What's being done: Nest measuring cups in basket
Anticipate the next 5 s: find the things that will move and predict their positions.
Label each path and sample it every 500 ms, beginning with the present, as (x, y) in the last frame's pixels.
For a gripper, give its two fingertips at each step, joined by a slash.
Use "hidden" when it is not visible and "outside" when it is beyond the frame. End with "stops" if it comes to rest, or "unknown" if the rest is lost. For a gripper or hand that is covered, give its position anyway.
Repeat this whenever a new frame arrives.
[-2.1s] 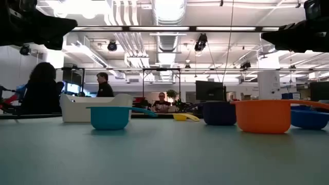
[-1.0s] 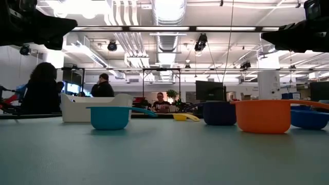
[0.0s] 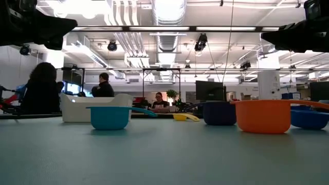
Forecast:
left gripper: (76, 23)/(76, 24) (76, 23)/(76, 24) (76, 21)/(76, 23) (67, 0)/(64, 1) (99, 0)/(95, 1) (131, 0)/(126, 0) (180, 0)/(174, 0) (225, 22)/(218, 25) (243, 61)/(234, 61) (254, 73)/(248, 73) (260, 87)/(255, 87)
right gripper: (261, 35)/(262, 37) (261, 34)/(262, 36) (261, 34)/(262, 36) (261, 20)/(262, 22) (263, 14)/(263, 16) (264, 7)/(265, 9) stops

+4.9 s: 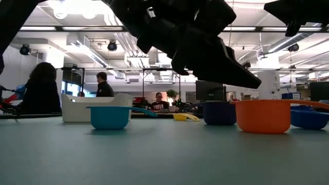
orange measuring cup: (266, 116) (266, 116) (262, 113) (255, 104) (240, 85) (218, 81) (219, 90) (220, 94) (223, 106) (224, 109) (224, 109)
left gripper: (260, 83)/(254, 84) (259, 103)/(260, 100) (256, 107)/(254, 105) (256, 97)/(254, 95) (244, 75)/(243, 73) (227, 73)/(226, 72) (229, 82)/(228, 80) (230, 86)/(229, 84) (232, 86)/(227, 86) (235, 68)/(229, 69) (232, 60)/(227, 61)

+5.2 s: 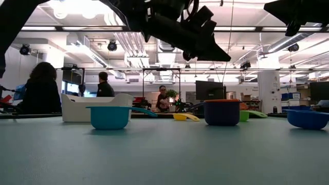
orange measuring cup: (224, 109) (224, 109) (224, 109) (224, 109) (224, 109) (223, 109) (200, 110) (198, 110) stops
navy measuring cup: (221, 113) (221, 113) (221, 113) (221, 113) (221, 113) (220, 113) (197, 113) stops
left gripper: (230, 59)/(227, 60) (236, 56)/(234, 56) (244, 65)/(242, 65) (253, 69)/(251, 70) (262, 84)/(260, 84) (256, 106)/(254, 106) (255, 107)/(253, 107) (226, 98)/(224, 98) (208, 93)/(206, 93) (210, 99)/(208, 99) (199, 106)/(198, 106)

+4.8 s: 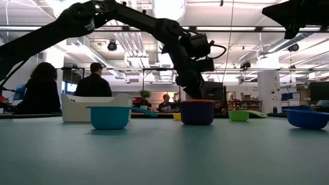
left gripper: (204, 105)/(203, 105) (189, 107)/(188, 107) (183, 106)/(182, 106) (181, 104)/(180, 104) (177, 112)/(175, 110) (173, 109)/(172, 109) (171, 108)/(170, 108) (171, 97)/(170, 96) (165, 52)/(165, 51) (107, 32)/(119, 24) (42, 41)/(46, 37)

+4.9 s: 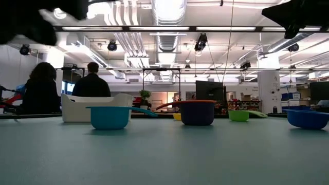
red measuring cup: hidden hidden hidden hidden hidden hidden hidden (104, 58) (143, 60) (177, 66) (186, 72)
left gripper: (50, 45)/(53, 41) (6, 27)/(18, 22) outside outside outside outside (27, 24)/(26, 23) (93, 48)/(93, 46) (146, 53)/(147, 51) (178, 61)/(179, 59) (188, 67)/(189, 65)

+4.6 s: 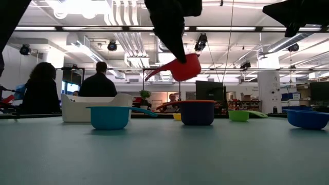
red measuring cup: (182, 68) (187, 73) (192, 78) (194, 87) (194, 97) (195, 107) stops
left gripper: (184, 63)/(185, 61) (188, 68)/(190, 66) (193, 73)/(194, 71) (194, 79)/(195, 77) (194, 85)/(195, 83) (194, 90)/(195, 89) (186, 63)/(187, 61) (152, 63)/(157, 62) (136, 82)/(140, 81) (131, 104)/(136, 101) (136, 113)/(140, 110)

